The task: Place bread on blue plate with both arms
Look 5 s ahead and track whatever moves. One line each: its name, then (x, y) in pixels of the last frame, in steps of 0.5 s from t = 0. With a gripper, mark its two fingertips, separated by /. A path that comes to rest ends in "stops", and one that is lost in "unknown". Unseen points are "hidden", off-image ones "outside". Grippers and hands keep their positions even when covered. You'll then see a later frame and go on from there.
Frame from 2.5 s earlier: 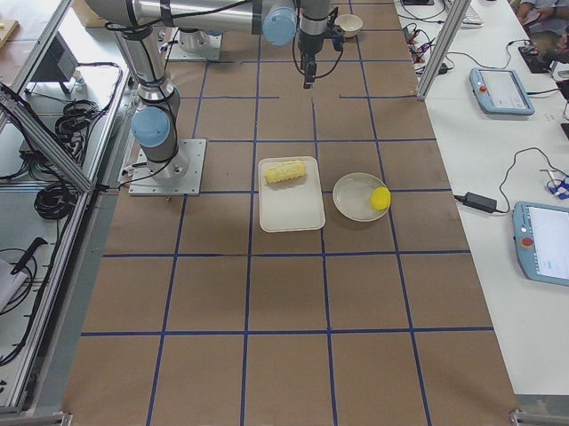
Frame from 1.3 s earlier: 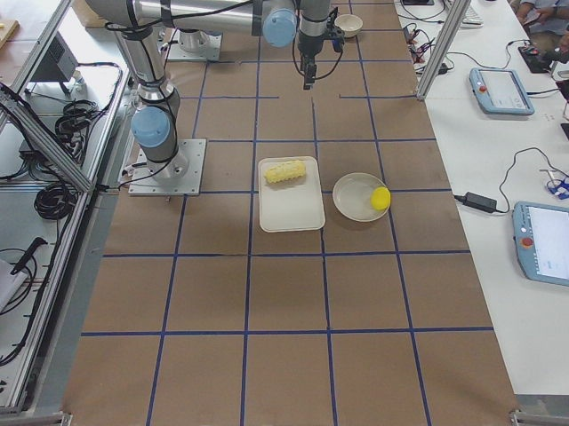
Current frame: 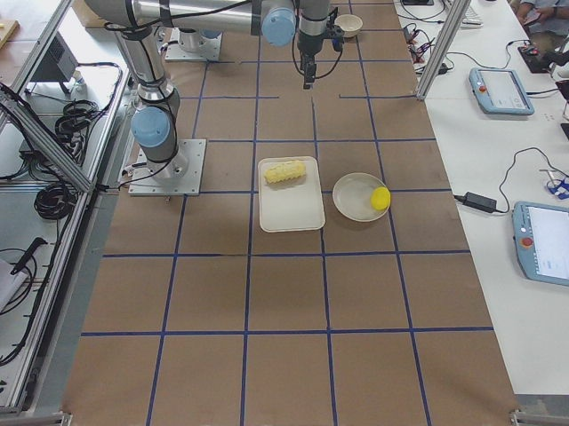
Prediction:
yellow bread loaf: (285, 172) (285, 172) (285, 172) (285, 172) (285, 172) (285, 172) (285, 172) (285, 172) (285, 172) (285, 172) (291, 160)
blue plate: hidden hidden (320, 25) (318, 49) (315, 74) (313, 93) stops
black robot gripper: (307, 89)/(308, 83) (307, 89)/(308, 84) (308, 90)/(308, 85) (307, 91)/(308, 85) (307, 92)/(308, 86) (306, 98)/(307, 92) (304, 120)/(305, 113) (300, 139)/(300, 131) (295, 157)/(295, 149) (290, 175)/(289, 166) (294, 167)/(293, 157)

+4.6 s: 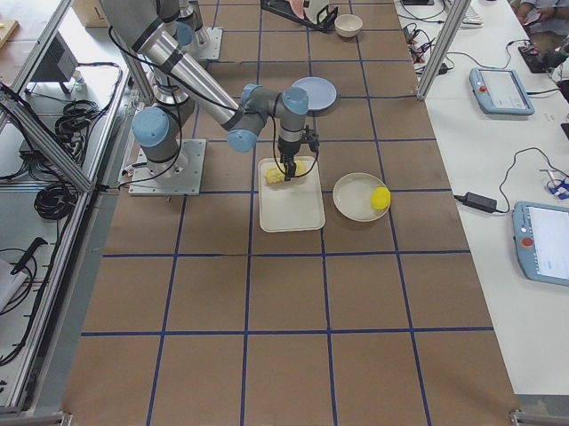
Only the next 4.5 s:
yellow bread loaf: (285, 172) (293, 156) (301, 139) (309, 122) (323, 92) (320, 84) (312, 84) (309, 86) (310, 90) (310, 93)
black robot gripper: (289, 180)/(288, 170) (296, 162)/(295, 153) (303, 143)/(302, 135) (311, 125)/(310, 118) (324, 94)/(323, 87) (321, 86)/(320, 80) (313, 85)/(313, 79) (310, 88)/(310, 82) (318, 84)/(318, 78) (323, 81)/(323, 75)

